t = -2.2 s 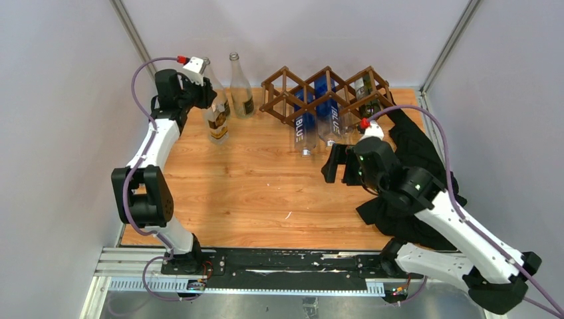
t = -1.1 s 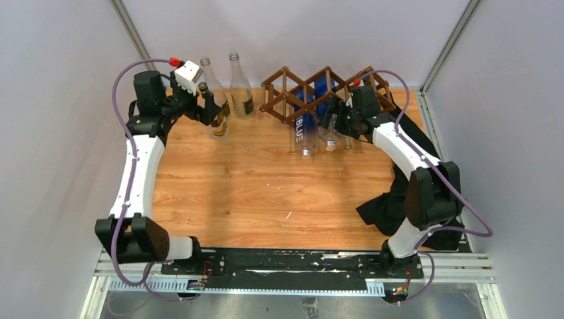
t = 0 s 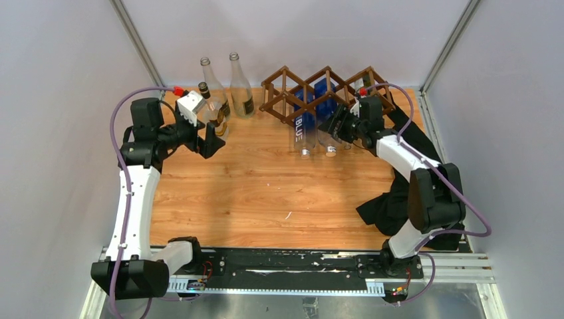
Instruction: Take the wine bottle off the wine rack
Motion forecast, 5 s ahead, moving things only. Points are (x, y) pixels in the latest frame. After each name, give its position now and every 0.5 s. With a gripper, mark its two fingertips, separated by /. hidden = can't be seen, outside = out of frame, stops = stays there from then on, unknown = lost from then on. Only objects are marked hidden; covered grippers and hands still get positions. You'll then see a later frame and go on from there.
blue square glass bottle: (328, 117) (330, 135) (333, 155) (318, 167) (291, 180) (267, 188) (253, 191) (246, 191) (242, 190) (261, 182) (264, 191)
robot's left gripper: (205, 126)/(225, 141) (207, 129)/(226, 144) (210, 130)/(228, 146) (230, 148)/(243, 172) (244, 155)/(248, 186) (253, 174)/(250, 204) (252, 176)/(249, 204) (251, 181)/(248, 201) (249, 181)/(252, 202) (259, 173)/(265, 193) (267, 185)/(268, 206)
robot's right gripper: (319, 128)/(332, 134) (325, 147)/(336, 153) (332, 167)/(342, 174) (325, 177)/(336, 184) (296, 195)/(309, 196) (269, 198)/(283, 197) (252, 202)/(266, 200) (246, 200)/(263, 197) (274, 186)/(289, 178) (280, 191)/(293, 175) (266, 194)/(272, 170)

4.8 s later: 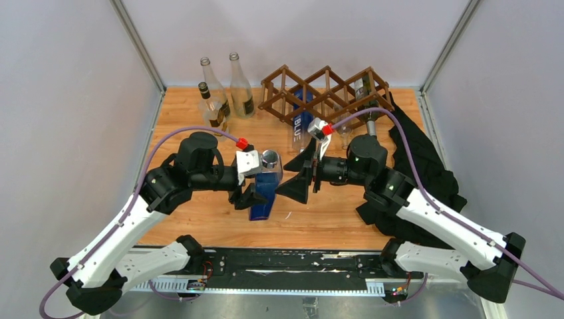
blue square glass bottle: (265, 187) (264, 196) (269, 201) (266, 206) (262, 197) (254, 155) (249, 123) (246, 115) (245, 115) stops
robot's left gripper: (266, 179)/(269, 200) (267, 187)/(268, 208) (266, 178)/(268, 208) (264, 189)/(265, 210) (259, 181)/(261, 201) (247, 133)/(257, 147) (238, 106)/(251, 117) (237, 103)/(250, 112) (235, 97)/(253, 111) (226, 81)/(247, 97) (222, 91)/(243, 108)
robot's right gripper: (274, 190)/(283, 168) (263, 191)/(265, 174) (265, 195)/(270, 178) (263, 205)/(266, 187) (264, 197)/(271, 170) (283, 173)/(303, 150) (310, 147)/(338, 136) (340, 126)/(369, 127) (374, 117)/(398, 128) (366, 111)/(385, 124) (359, 114)/(371, 122)

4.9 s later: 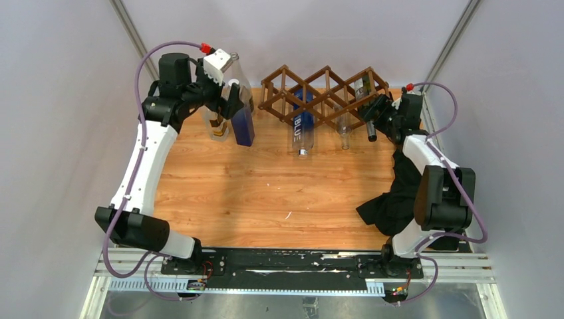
dark green wine bottle: (367, 104) (366, 106) (366, 108) (365, 108) (364, 108) (363, 108) (364, 123) (357, 139) (310, 160) (263, 175) (244, 181)
robot's left gripper: (222, 87)/(244, 103) (224, 105)/(240, 120) (237, 123)/(245, 132) (242, 128)/(250, 137) (242, 126)/(249, 135) (242, 125)/(249, 134) (242, 125)/(249, 135) (245, 123)/(257, 142) (251, 138)/(252, 170) (252, 164)/(244, 193) (250, 167)/(243, 190)
robot's right gripper: (359, 113)/(374, 123) (360, 116)/(369, 124) (361, 130)/(366, 133) (356, 129)/(361, 134) (351, 122)/(358, 129) (351, 127)/(354, 131) (352, 143)/(355, 148) (351, 164)/(355, 167) (315, 194)/(320, 195) (264, 203)/(270, 202) (249, 205)/(256, 203)

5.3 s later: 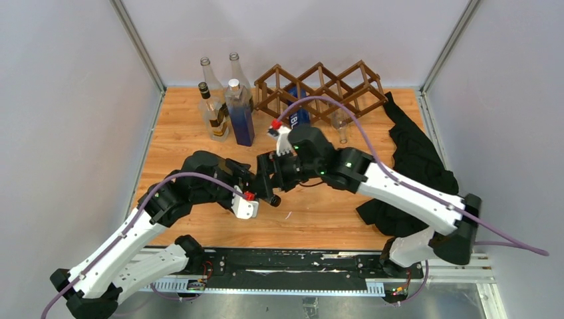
dark green wine bottle: (242, 181) (241, 172) (243, 152) (244, 146) (244, 147) (242, 149) (232, 147) (216, 135) stops
robot's left gripper: (249, 166)/(245, 190) (249, 155)/(259, 179) (248, 138)/(263, 149) (248, 133)/(264, 142) (242, 124)/(260, 133) (242, 115)/(251, 120) (229, 108)/(236, 110) (216, 108)/(223, 111) (216, 101)/(223, 105) (210, 105)/(217, 108) (203, 99)/(224, 109)
robot's right gripper: (249, 195)/(268, 186) (283, 180)/(300, 167) (259, 178)/(277, 162) (233, 174)/(254, 157) (234, 175)/(250, 159) (244, 180)/(260, 163) (252, 179)/(273, 160) (282, 151)/(307, 141) (306, 116)/(332, 114) (310, 95)/(336, 96) (318, 80)/(339, 83)

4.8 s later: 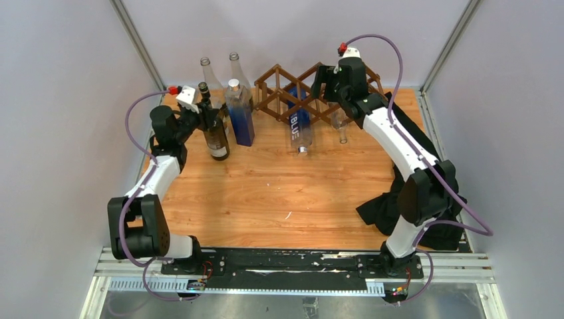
blue square bottle marked BLU: (300, 120) (300, 120) (300, 121) (315, 123) (322, 123) (322, 123) (322, 123) (321, 125) (321, 126) (321, 128) (321, 146)
wooden lattice wine rack: (320, 93) (320, 93) (321, 93) (338, 99) (346, 101) stops
small clear glass bottle: (338, 118) (339, 118) (340, 118) (355, 125) (362, 129) hidden (362, 129) stops
robot's left gripper: (210, 105)/(218, 109) (199, 97)/(222, 109) (197, 98)/(220, 111) (197, 102)/(220, 115) (196, 103)/(220, 117) (196, 101)/(219, 114) (196, 102)/(219, 115) (196, 102)/(220, 116) (197, 104)/(220, 117) (197, 105)/(220, 119) (200, 109)/(222, 124)
robot's right gripper: (313, 87)/(336, 89) (316, 74)/(333, 76) (321, 82)/(324, 82) (344, 88)/(347, 89) (349, 86)/(372, 95) (320, 126)/(345, 131) (306, 135)/(328, 139) (310, 135)/(332, 141) (310, 131)/(328, 138) (312, 137)/(326, 143) (315, 153)/(329, 159)

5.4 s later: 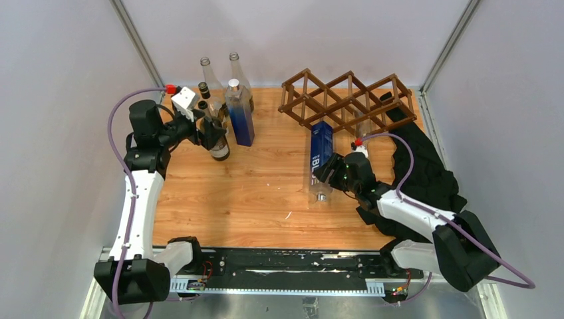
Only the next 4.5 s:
blue square bottle marked BLU: (321, 160) (315, 170) (308, 176) (297, 184) (281, 189) (273, 190) (267, 183) (263, 174) (261, 171) (267, 185)
robot's left gripper: (205, 114)/(226, 129) (208, 116)/(227, 133) (230, 140)/(240, 168) (257, 177)/(255, 206) (274, 174)/(274, 202) (273, 177)/(273, 199) (269, 177)/(271, 197) (261, 161)/(269, 179) (260, 161)/(270, 175) (270, 178)/(274, 194)
robot's right gripper: (314, 172)/(328, 177) (312, 181)/(326, 185) (308, 185)/(323, 187) (299, 188)/(313, 191) (282, 189)/(297, 190) (271, 191)/(285, 190) (273, 178)/(290, 178) (294, 166)/(309, 164) (276, 170)/(293, 160) (266, 174)/(276, 154)

